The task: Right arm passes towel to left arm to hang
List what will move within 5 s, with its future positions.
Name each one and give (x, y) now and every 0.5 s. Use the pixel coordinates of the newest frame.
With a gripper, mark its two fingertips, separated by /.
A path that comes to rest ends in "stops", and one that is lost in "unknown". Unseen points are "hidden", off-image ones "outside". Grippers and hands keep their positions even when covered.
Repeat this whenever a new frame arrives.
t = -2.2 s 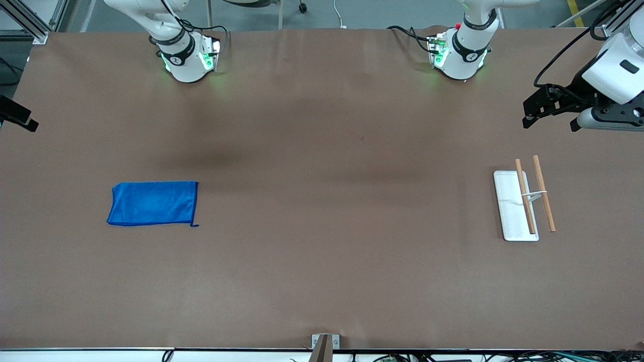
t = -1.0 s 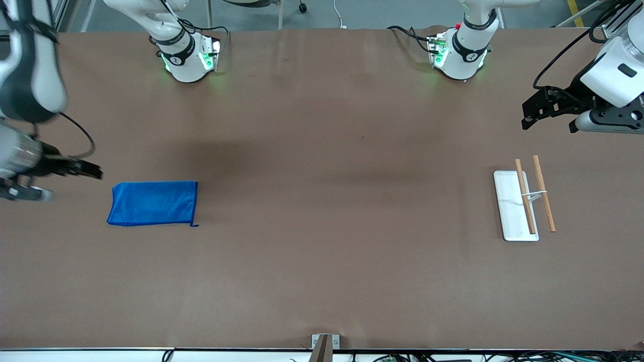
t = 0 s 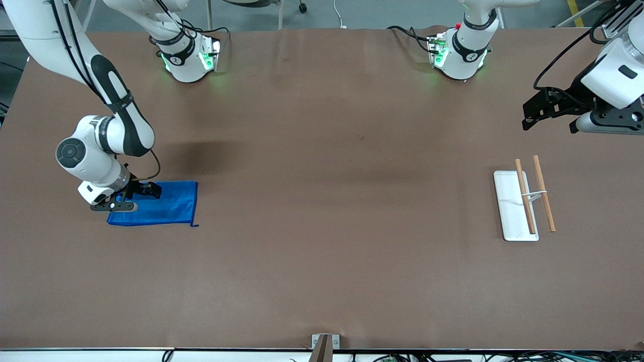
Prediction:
blue towel: (153, 203) (155, 202) (157, 200) (174, 194) (219, 179) (264, 163) (310, 140) (355, 118) (380, 105) stops
robot's left gripper: (521, 129)/(564, 132) (520, 130)/(563, 133) (520, 132)/(562, 135) (519, 133)/(561, 136) (519, 135)/(561, 138) (501, 138)/(541, 147) (455, 121)/(484, 138) (417, 104)/(433, 122) (400, 95)/(406, 110) (399, 99)/(396, 110) (391, 102)/(387, 110)
robot's right gripper: (131, 196)/(156, 195) (137, 198)/(157, 197) (145, 197)/(149, 197) (139, 187)/(143, 187) (184, 171)/(188, 170) (256, 158)/(260, 156) (325, 126)/(328, 125) (360, 101)/(362, 99) (372, 99)/(373, 98) stops

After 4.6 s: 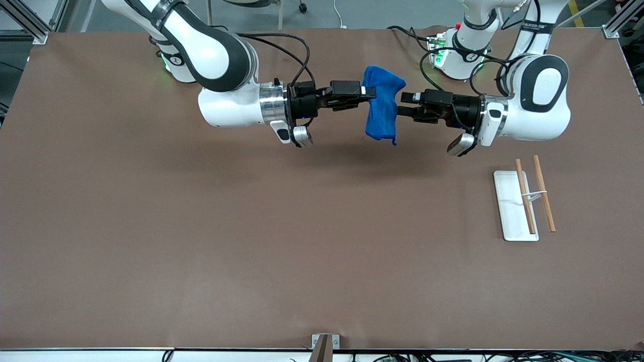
blue towel: (382, 103) (384, 103) (389, 104) (404, 124) (473, 161) (499, 189) (518, 194) (534, 198) (529, 197) stops
robot's left gripper: (399, 100)/(395, 111) (390, 103)/(387, 110) (397, 109)/(397, 110) (411, 116)/(411, 116) (471, 146)/(472, 146) (536, 177)/(537, 178) (583, 186)/(583, 186) (593, 181)/(602, 185) (579, 182)/(610, 187) (538, 155)/(577, 159) (544, 130)/(588, 135)
robot's right gripper: (375, 95)/(376, 93) (375, 95)/(376, 93) (375, 95)/(376, 93) (368, 107)/(370, 103) (301, 163)/(312, 152) (207, 182)/(226, 171) (116, 180)/(145, 172) (54, 154)/(91, 150) outside/(38, 130) outside/(32, 126) outside/(33, 126)

